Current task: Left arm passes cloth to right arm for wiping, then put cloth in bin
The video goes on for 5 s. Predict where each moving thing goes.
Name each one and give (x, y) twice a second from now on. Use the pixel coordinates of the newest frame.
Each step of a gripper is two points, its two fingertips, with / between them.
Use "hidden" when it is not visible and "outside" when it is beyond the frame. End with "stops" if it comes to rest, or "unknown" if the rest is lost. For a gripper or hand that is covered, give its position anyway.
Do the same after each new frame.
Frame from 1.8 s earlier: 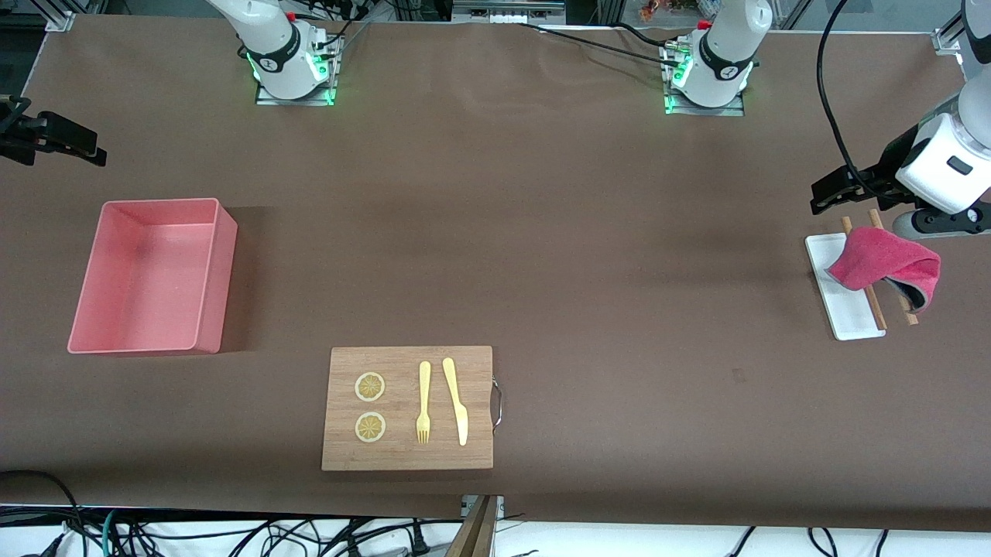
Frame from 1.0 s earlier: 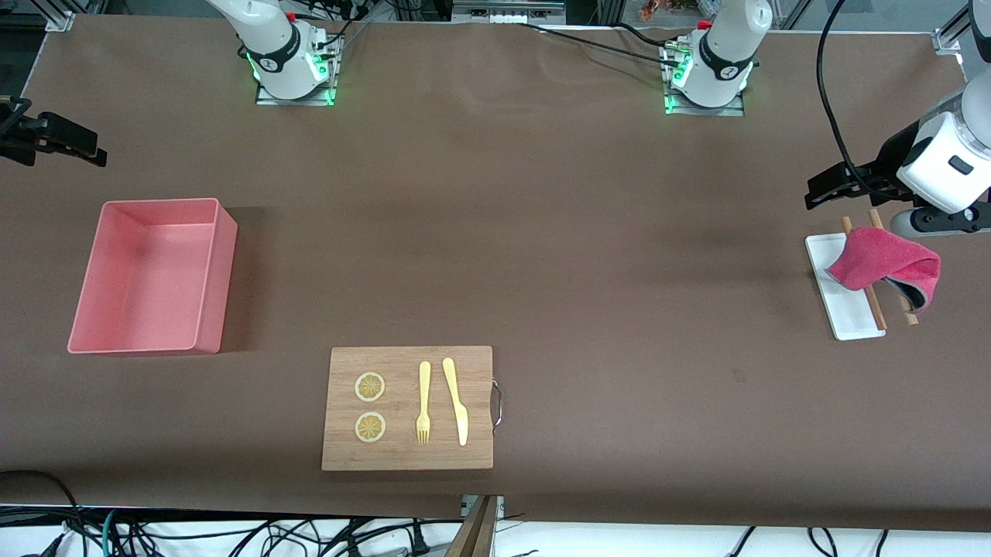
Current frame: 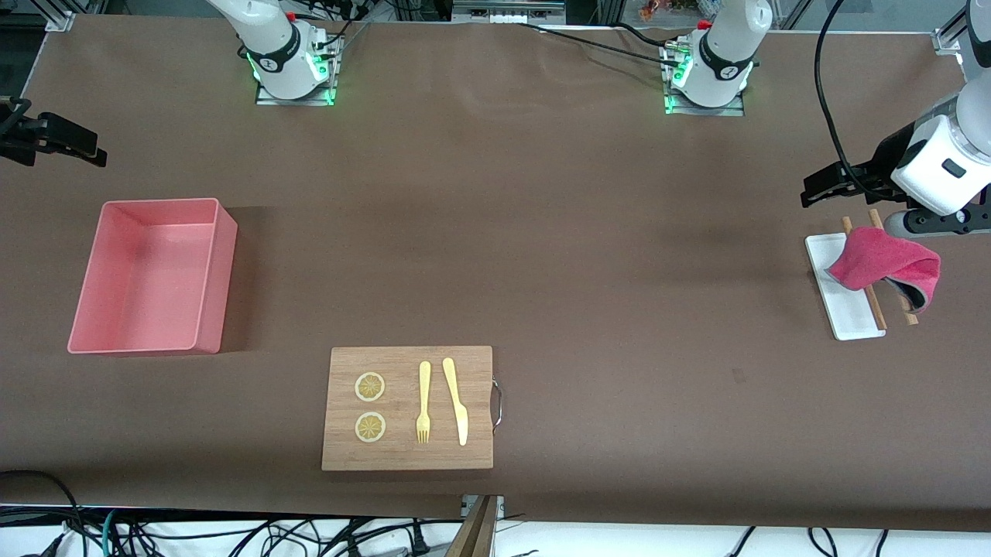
pink cloth: (886, 263) (886, 263) (885, 263) (884, 263) (884, 263) (883, 263) (884, 263) (896, 270) (879, 274) (752, 260) (605, 247)
robot's left gripper: (805, 200)/(864, 196) (803, 201)/(862, 197) (841, 228)/(898, 219) (884, 263)/(938, 252) (894, 274)/(942, 266) (899, 272)/(927, 270) (918, 270)/(921, 270) (938, 282)/(939, 282) (938, 269)/(940, 270) (831, 256)/(833, 257) (616, 233)/(618, 233)
robot's right gripper: (36, 159)/(102, 161) (35, 159)/(102, 161) (34, 159)/(101, 161) (34, 160)/(100, 161) (33, 160)/(100, 161) (33, 161)/(99, 162) (30, 164)/(97, 166) (30, 166)/(97, 167) (40, 180)/(105, 181) (60, 202)/(123, 202) (152, 232)/(204, 242)

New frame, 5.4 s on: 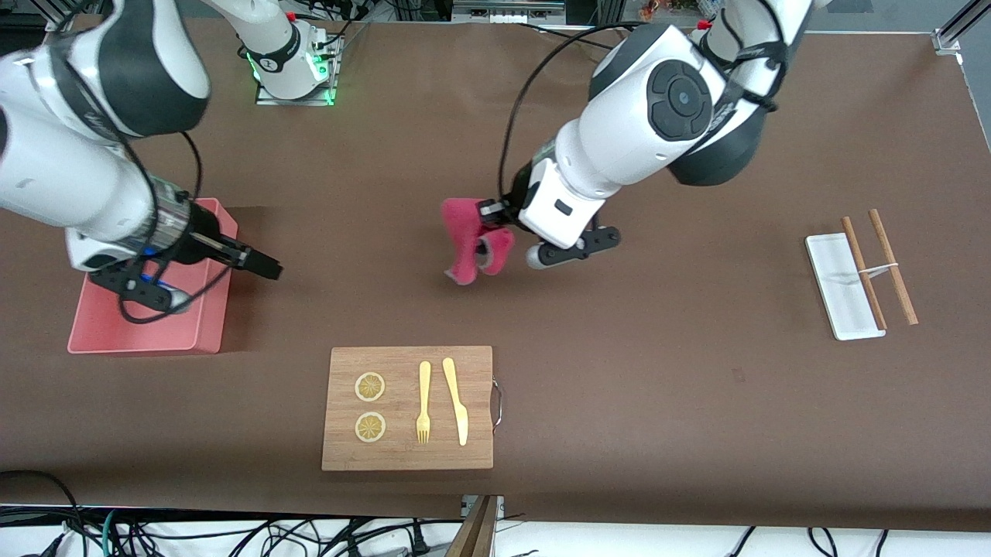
pink cloth: (472, 240) (395, 235) (370, 234) (369, 233) (370, 232) (370, 232) (374, 236) (383, 245) (378, 260) (409, 261) (467, 253)
robot's left gripper: (493, 223)/(495, 223) (407, 220)/(409, 219) (380, 219)/(381, 218) (381, 220)/(382, 219) (381, 220)/(382, 219) (381, 220)/(382, 219) (382, 221)/(383, 221) (384, 224)/(385, 223) (388, 246)/(409, 230) (477, 276)/(506, 243) (609, 279)/(632, 249)
robot's right gripper: (228, 254)/(274, 273) (288, 257)/(329, 282) (310, 252)/(348, 279) (326, 250)/(361, 279) (341, 250)/(371, 283) (357, 247)/(382, 284) (372, 256)/(383, 273) (377, 263)/(377, 263) (376, 263)/(377, 263) (398, 250)/(399, 251) (467, 246)/(468, 246)

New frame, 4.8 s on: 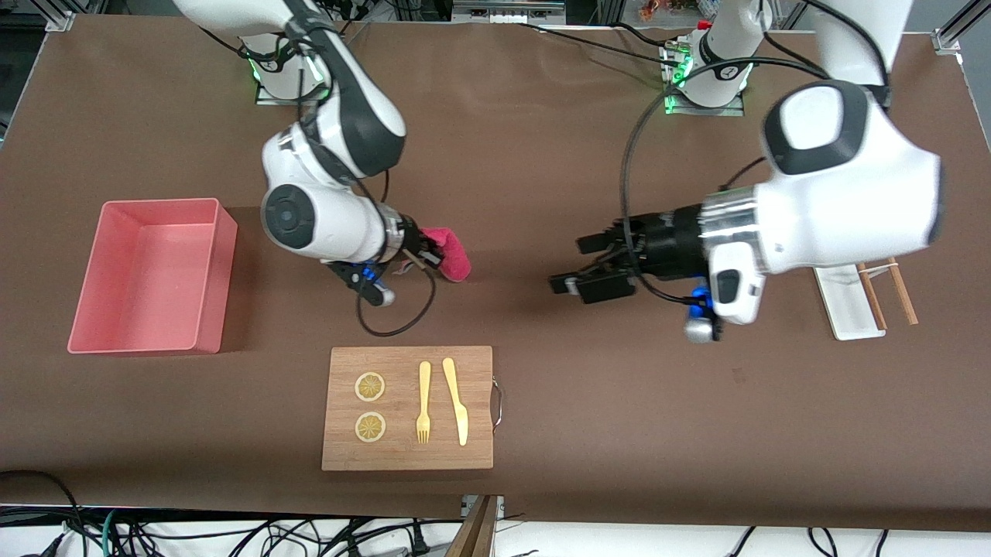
pink cloth: (443, 254) (482, 253) (425, 260) (370, 267) (341, 273) (313, 280) hidden (434, 263) (467, 258) (456, 255) (420, 254)
robot's left gripper: (552, 282)/(577, 246) (658, 245)/(688, 226) (730, 200)/(781, 189) (773, 198)/(832, 189) (797, 199)/(857, 198) (810, 206)/(874, 209) (807, 206)/(871, 209) (796, 200)/(860, 205) (801, 199)/(865, 202) (820, 201)/(883, 201) (826, 203)/(888, 202)
robot's right gripper: (436, 246)/(437, 246) (484, 240)/(485, 241) (416, 255)/(417, 255) (306, 270)/(306, 270) (233, 272)/(234, 272) (264, 267)/(265, 267) (352, 267)/(353, 267) (430, 254)/(431, 254) (468, 245)/(468, 245) (442, 243)/(443, 243) (357, 257)/(358, 258)

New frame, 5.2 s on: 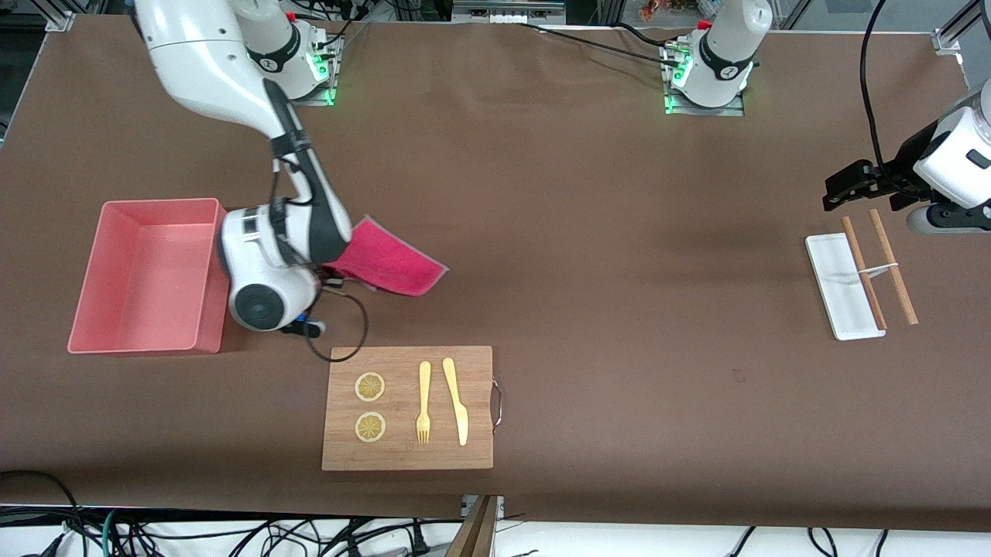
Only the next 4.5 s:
pink cloth: (384, 260) (309, 271) (212, 254) (124, 227) (122, 247) (162, 275) stops
robot's left gripper: (827, 204)/(889, 203) (812, 204)/(876, 205) (813, 204)/(877, 205) (812, 204)/(876, 205) stops
robot's right gripper: (318, 266)/(319, 266) (243, 267)/(244, 267) (161, 215)/(162, 215) (63, 197)/(64, 196) (70, 235)/(71, 235) (122, 266)/(125, 265) (92, 275)/(130, 268) (34, 239)/(89, 230) (34, 201)/(92, 194) (6, 179)/(74, 168)

